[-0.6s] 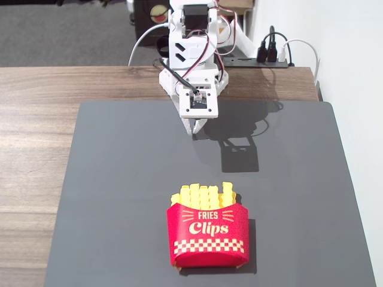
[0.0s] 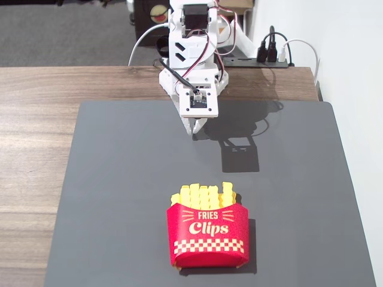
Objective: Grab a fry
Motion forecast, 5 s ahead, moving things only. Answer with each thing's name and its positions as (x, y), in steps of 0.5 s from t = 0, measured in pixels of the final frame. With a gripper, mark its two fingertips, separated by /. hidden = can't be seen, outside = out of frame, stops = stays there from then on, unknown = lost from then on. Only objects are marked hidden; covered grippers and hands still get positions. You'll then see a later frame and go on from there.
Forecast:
yellow crinkle fry: (227, 213) (227, 213) (227, 213) (227, 213) (227, 213) (227, 213) (227, 213) (228, 211) (228, 207) (228, 191) (226, 174)
gripper: (191, 134)/(192, 134) (191, 130)/(192, 130) (195, 129)/(206, 130) (208, 155)/(228, 156) (217, 183)/(237, 184) (222, 194)/(242, 195) (225, 199)/(245, 200) (225, 199)/(230, 199) (227, 194)/(232, 194) (224, 175)/(229, 176) (222, 149)/(226, 149)

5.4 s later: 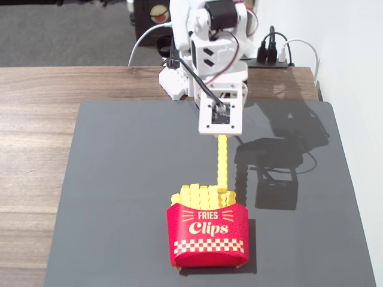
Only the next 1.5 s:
yellow crinkle fry: (223, 160) (203, 156) (202, 157) (206, 158)
gripper: (219, 138)/(224, 138) (202, 135)/(207, 136) (200, 139)/(205, 139) (204, 139)/(209, 139)

